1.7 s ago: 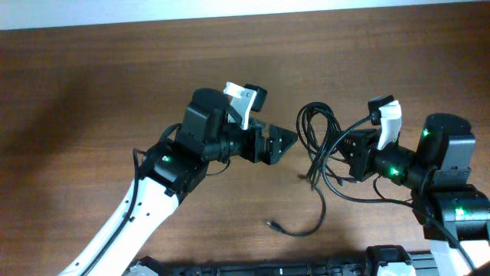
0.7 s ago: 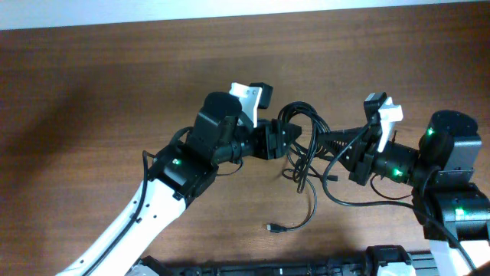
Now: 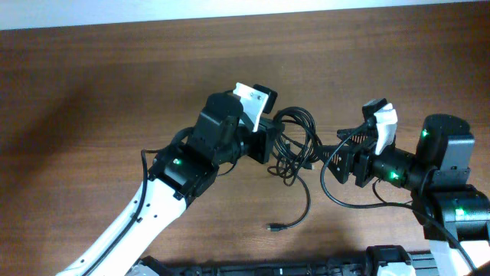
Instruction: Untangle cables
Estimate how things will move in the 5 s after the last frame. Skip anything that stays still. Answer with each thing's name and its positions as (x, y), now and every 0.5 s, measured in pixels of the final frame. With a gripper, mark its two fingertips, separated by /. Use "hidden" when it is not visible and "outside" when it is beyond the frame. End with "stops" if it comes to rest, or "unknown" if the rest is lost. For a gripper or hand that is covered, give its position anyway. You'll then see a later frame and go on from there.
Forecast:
thin black cable: (295, 156) (300, 154) (305, 153) (305, 152) (309, 153) (307, 152) (284, 130) (269, 114) (297, 139) (304, 142) (307, 148)
long black cable: (296, 155) (302, 154) (307, 153) (307, 151) (310, 153) (304, 151) (282, 139) (265, 132) (288, 146) (295, 147) (287, 150)
black cable with thick plugs: (296, 138) (303, 137) (308, 136) (308, 134) (312, 137) (304, 134) (277, 117) (257, 109) (287, 129) (294, 132) (283, 135)
robot's left gripper: (283, 126)/(283, 126) (289, 125)/(289, 125) (297, 124)/(297, 124) (289, 117)/(289, 117) (309, 133)/(309, 133) (296, 129)/(296, 129) (248, 107)/(248, 107) (235, 98)/(235, 98) (283, 119)/(283, 119) (284, 113)/(284, 113) (258, 117)/(258, 117)
robot's right gripper: (316, 148)/(336, 134) (318, 147)/(335, 135) (316, 152)/(328, 139) (314, 157)/(322, 144) (312, 154)/(320, 142) (315, 144)/(315, 144) (332, 141)/(333, 141) (339, 143)/(361, 139) (315, 167)/(337, 142) (321, 149)/(322, 149) (327, 154)/(327, 153)

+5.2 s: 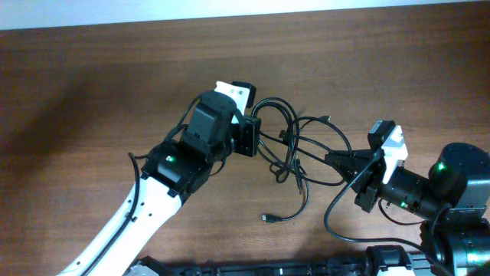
thin black cable: (308, 150) (308, 151) (308, 152) (308, 149) (316, 142) (285, 135) (295, 144) (302, 146) (287, 165) (274, 142) (274, 142)
long black cable: (283, 152) (286, 153) (287, 152) (283, 151) (277, 150) (265, 142) (284, 139) (289, 138) (279, 147) (272, 170) (272, 170)
black cable with thick plugs: (279, 136) (282, 137) (284, 137) (279, 135) (272, 134) (255, 120) (283, 121) (291, 124) (279, 134) (256, 159) (253, 159)
robot's left gripper: (257, 121)/(257, 121) (256, 120)/(256, 120) (276, 125)/(276, 125) (259, 120)/(259, 120) (249, 120)/(249, 120) (227, 111)/(227, 111) (275, 109)/(275, 109) (281, 89)/(281, 89) (250, 47)/(289, 88) (187, 95)/(231, 108) (148, 135)/(191, 132)
robot's right gripper: (329, 154)/(329, 154) (327, 156)/(327, 156) (325, 160)/(325, 160) (324, 159)/(324, 158) (335, 147)/(335, 147) (341, 144)/(375, 142) (333, 151)/(369, 141) (316, 165)/(340, 132) (314, 150)/(338, 123) (307, 128)/(330, 119) (272, 110)/(294, 108)

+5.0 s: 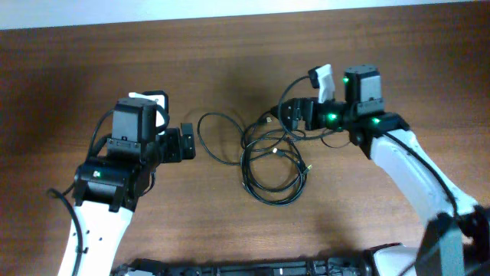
thin black cable: (274, 142) (274, 143) (270, 139) (261, 96) (279, 89) (293, 111) (294, 116) (293, 117) (288, 113) (264, 96) (360, 57)
long black cable: (272, 170) (272, 170) (272, 170) (262, 139) (253, 121) (253, 122) (253, 123) (253, 123) (250, 122) (237, 117) (242, 123)
black cable with thick plugs: (253, 159) (253, 159) (252, 158) (250, 130) (250, 117) (251, 120) (251, 120) (251, 120) (247, 121) (226, 123) (227, 136)
robot's left gripper: (148, 135)/(191, 132) (148, 136)/(190, 134) (148, 136)/(190, 133) (148, 136)/(190, 134) (148, 136)/(190, 134) (148, 136)/(190, 134) (194, 114)/(228, 114) (244, 103)/(264, 89) (253, 98)/(253, 98) (197, 121)/(197, 121) (186, 152)/(220, 147)
robot's right gripper: (272, 110)/(294, 108) (259, 122)/(281, 123) (258, 129)/(258, 129) (250, 47)/(250, 46) (275, 39)/(275, 39) (296, 97)/(296, 97) (289, 94)/(289, 94) (287, 96)/(287, 96) (288, 99)/(288, 99) (288, 58)/(289, 58) (403, 15)/(403, 15)

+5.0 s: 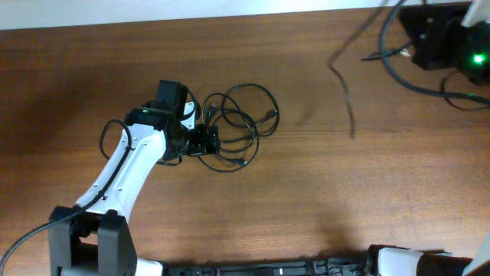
thin black cable: (360, 57) (458, 130) (474, 179) (480, 206) (475, 203) hidden (475, 203) (475, 203) (475, 203) (475, 203) hidden
long black cable: (242, 123) (242, 123) (242, 123) (242, 123) (242, 123) (242, 123) (242, 123) (242, 115) (241, 79) (256, 62) (276, 69)
black cable with thick plugs: (227, 136) (227, 136) (227, 136) (227, 136) (227, 136) (227, 136) (227, 136) (231, 135) (252, 130) (270, 137) (278, 152)
robot's left gripper: (186, 152)/(220, 147) (170, 123)/(210, 133) (166, 118)/(208, 130) (168, 112)/(210, 125) (168, 112)/(210, 125) (150, 128)/(193, 129) (148, 128)/(191, 129) (148, 128)/(191, 129) (148, 128)/(191, 129) (148, 128)/(191, 129) (170, 121)/(210, 131)
robot's right gripper: (403, 15)/(403, 15) outside outside outside outside (350, 73)/(380, 78) (248, 98)/(272, 89) (227, 108)/(234, 103) (244, 86)/(244, 86) (280, 34)/(280, 33) (299, 41)/(300, 41)

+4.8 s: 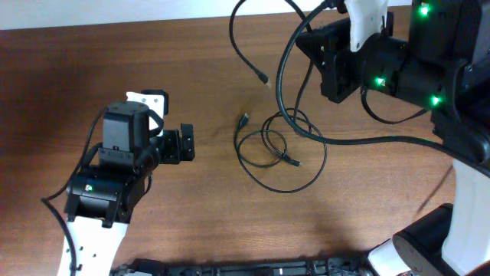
long black cable: (277, 69) (274, 69) (272, 69) (339, 96) (406, 124) (459, 146) (456, 150) stops
black cable with thick plugs: (279, 153) (276, 150) (274, 146) (264, 143) (254, 140) (247, 138) (247, 138) (249, 133) (241, 136) (225, 120) (220, 112)
robot's left gripper: (148, 128)/(191, 129) (229, 108)/(251, 129) (273, 123)/(273, 123) (231, 124)/(231, 124) (236, 133)/(236, 133) (238, 134)/(238, 134) (238, 133)/(238, 133) (242, 120)/(242, 120) (221, 117)/(221, 117) (178, 91)/(178, 91) (161, 85)/(163, 85)
robot's right gripper: (299, 40)/(300, 40) (293, 47)/(294, 47) (291, 53)/(292, 53) (379, 31)/(379, 31) (479, 12)/(480, 12) outside outside (384, 64)/(406, 68) (257, 111)/(266, 92) (229, 115)/(231, 107) (224, 111)/(224, 111)

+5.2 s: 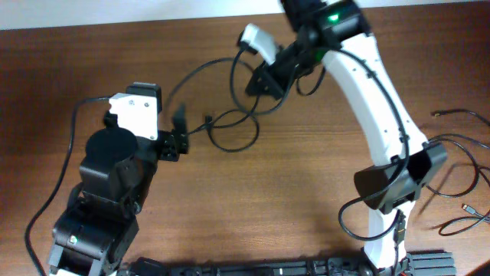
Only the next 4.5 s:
black cable with thick plugs: (220, 111) (325, 61) (434, 93) (471, 106) (469, 86) (465, 72) (463, 65) hidden hidden hidden
robot's left gripper: (138, 100)/(184, 104) (153, 112)/(200, 119) stops
robot's right gripper: (249, 89)/(249, 89) outside outside outside outside (434, 42)/(466, 55) (388, 37)/(440, 35) (373, 118)/(419, 120) (373, 104)/(419, 106) (373, 104)/(419, 106)

